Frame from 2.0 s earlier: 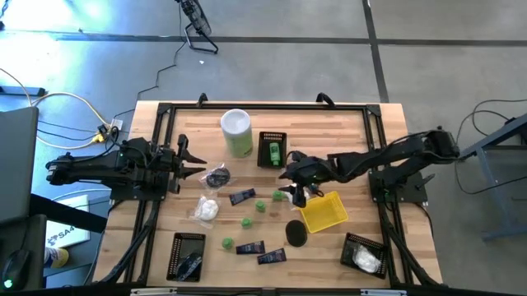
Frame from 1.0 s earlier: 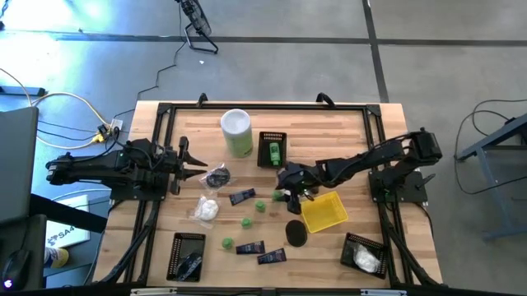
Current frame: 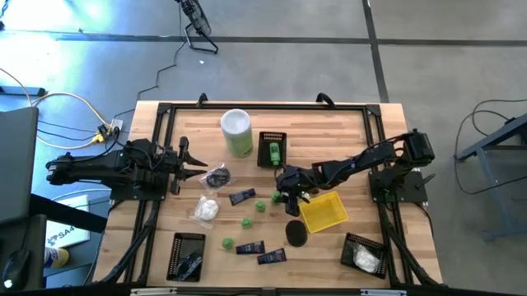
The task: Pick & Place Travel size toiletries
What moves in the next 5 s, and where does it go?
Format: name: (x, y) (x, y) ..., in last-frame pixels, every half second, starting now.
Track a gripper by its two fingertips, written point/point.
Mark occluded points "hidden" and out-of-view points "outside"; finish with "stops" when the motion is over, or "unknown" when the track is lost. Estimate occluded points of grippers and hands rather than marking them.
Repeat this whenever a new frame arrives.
small green bottle: (277, 197) (276, 197) (274, 185) (271, 163) (271, 160) (270, 156) (270, 154) (268, 153) stops
robot's right gripper: (276, 201)/(275, 195) (276, 201)/(276, 195) (274, 187)/(274, 182) (270, 164)/(272, 159) (268, 158)/(271, 153) (267, 158)/(269, 154) (268, 156)/(271, 152) (268, 149)/(275, 142) (264, 149)/(269, 142) stops

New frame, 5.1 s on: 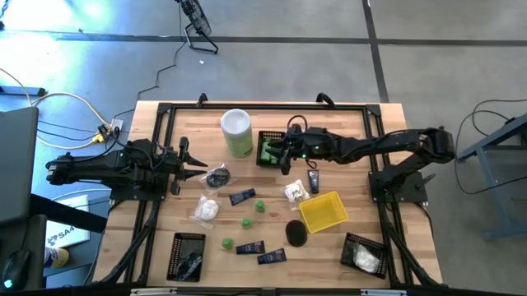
robot's right gripper: (266, 149)/(268, 145) (266, 162)/(266, 157) (266, 179)/(266, 174) (266, 183)/(266, 174) (265, 184)/(266, 175) (264, 193)/(266, 179) (262, 202)/(264, 190) (262, 205)/(264, 193) (261, 210)/(263, 199) stops

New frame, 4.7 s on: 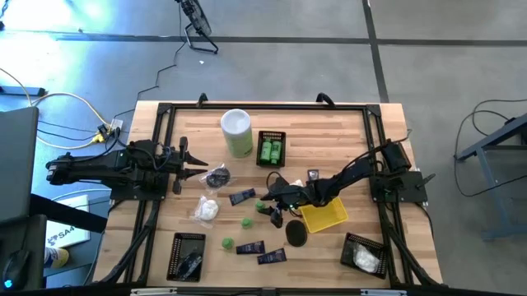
small green bottle: (260, 206) (260, 206) (261, 204) (261, 203) (263, 191) (269, 167) (273, 157) (275, 150) stops
robot's right gripper: (259, 211)/(261, 200) (258, 210)/(260, 200) (259, 208)/(260, 202) (259, 208)/(260, 203) (260, 198)/(261, 193) (266, 168)/(268, 164) (272, 154)/(275, 151) (273, 150)/(276, 148) (272, 152)/(276, 150) (270, 153)/(273, 151) (270, 152)/(276, 147)

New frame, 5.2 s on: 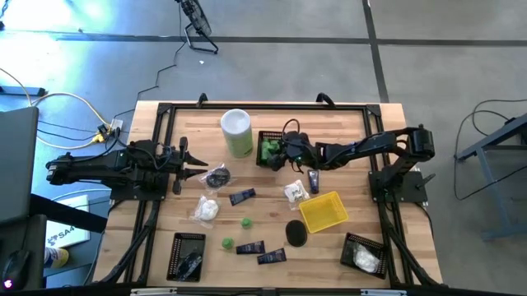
robot's right gripper: (269, 150)/(278, 144) (270, 144)/(277, 139) (265, 168)/(267, 163) (265, 171)/(267, 166) (273, 170)/(274, 166) (291, 165)/(292, 165) (299, 156)/(299, 156) (311, 163)/(311, 163) (306, 163)/(306, 163) (306, 167)/(312, 165) (303, 165)/(316, 161)

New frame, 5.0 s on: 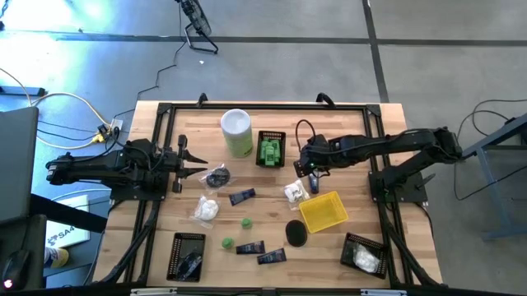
dark navy tube: (314, 182) (314, 182) (314, 182) (314, 182) hidden hidden hidden (306, 173) (314, 192) (316, 203) (318, 207)
robot's right gripper: (303, 165)/(316, 161) (309, 181)/(319, 177) (310, 183)/(321, 179) (309, 190)/(319, 186) (311, 189)/(318, 186) (310, 186)/(316, 184) (306, 177)/(311, 175) (304, 183)/(308, 181) (315, 203)/(319, 199) (321, 210)/(324, 204) (323, 216)/(325, 210)

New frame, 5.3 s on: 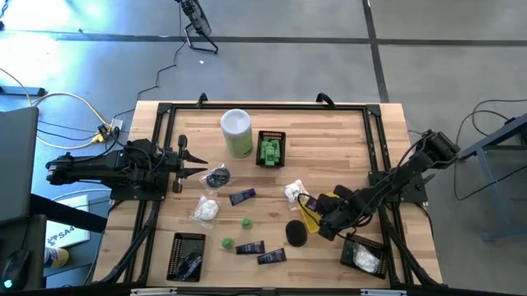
robot's right gripper: (323, 217)/(326, 210) (322, 218)/(326, 209) (319, 219)/(323, 213) (319, 218)/(320, 215) (306, 207)/(306, 207) (290, 190)/(290, 190) (286, 188)/(286, 188) (284, 177)/(285, 175) (289, 185)/(296, 176) (290, 186)/(299, 179) (295, 191)/(304, 184)

